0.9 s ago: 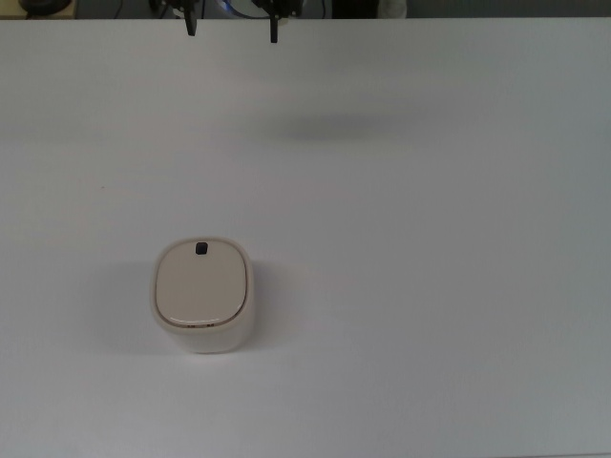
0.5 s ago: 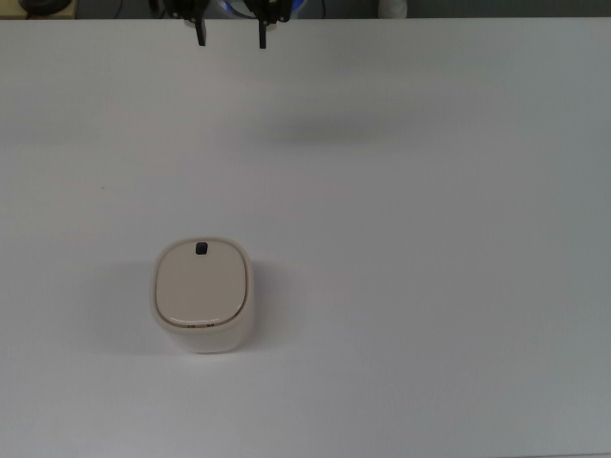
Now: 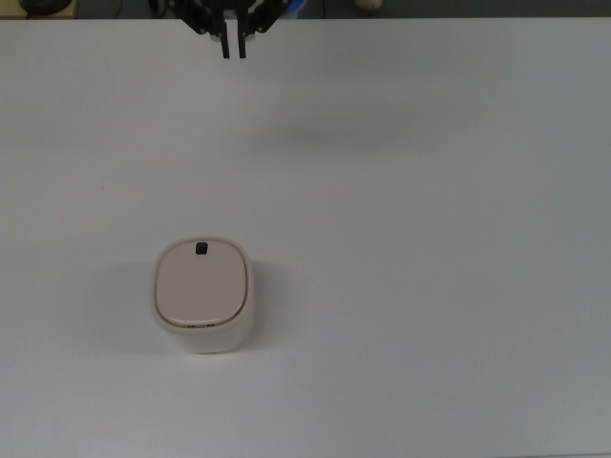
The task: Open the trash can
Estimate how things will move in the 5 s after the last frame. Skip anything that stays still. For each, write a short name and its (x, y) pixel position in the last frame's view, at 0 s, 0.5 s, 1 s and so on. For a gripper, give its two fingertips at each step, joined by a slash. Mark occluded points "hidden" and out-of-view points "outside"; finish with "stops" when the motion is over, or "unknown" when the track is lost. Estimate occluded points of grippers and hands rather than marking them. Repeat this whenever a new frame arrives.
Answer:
cream trash can lid: (200, 282) (200, 282) (200, 282) (200, 282) (200, 282) (200, 282) (200, 283) (200, 286) (195, 306) stops
gripper: (229, 57)/(242, 56) (240, 107)/(240, 107) (228, 175)/(228, 175) (195, 220)/(196, 220) (182, 251)/(183, 251) (190, 261)/(190, 261) (205, 262)/(206, 262) (206, 262)/(207, 262) (197, 247)/(198, 247) (187, 144)/(188, 144) (214, 67)/(225, 67)

